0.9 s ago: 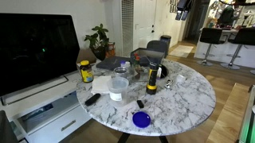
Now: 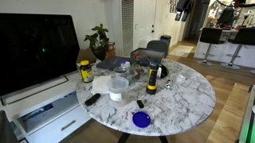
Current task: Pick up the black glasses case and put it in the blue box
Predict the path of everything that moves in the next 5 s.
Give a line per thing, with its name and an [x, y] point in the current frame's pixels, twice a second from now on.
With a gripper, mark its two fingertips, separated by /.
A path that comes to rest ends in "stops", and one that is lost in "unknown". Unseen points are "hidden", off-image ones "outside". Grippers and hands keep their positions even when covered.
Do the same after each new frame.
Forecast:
black glasses case: [163, 71] [163, 71] [163, 71] [163, 71] [163, 71] [163, 71] [163, 71] [163, 70] [163, 64] [164, 55] [164, 45]
gripper: [183, 22]/[177, 21] [181, 39]/[173, 39] [174, 51]/[165, 52] [171, 53]/[163, 54] [171, 59]/[163, 60] [170, 64]/[162, 65] [167, 68]/[162, 69] [165, 69]/[164, 69] [166, 67]/[166, 67] [170, 58]/[169, 58] [171, 49]/[171, 49]

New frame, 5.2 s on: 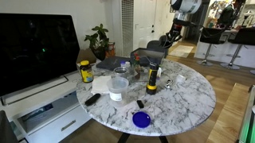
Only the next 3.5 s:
black glasses case: [165, 42] [164, 41] [158, 38] [151, 43] [148, 49] [147, 52] hidden hidden
gripper: [171, 46]/[170, 46] [170, 46]/[170, 46] [164, 41]/[163, 41] [157, 47]/[157, 47] [155, 52]/[154, 52] [153, 57]/[152, 57] [153, 58]/[151, 58] [159, 49]/[152, 48]

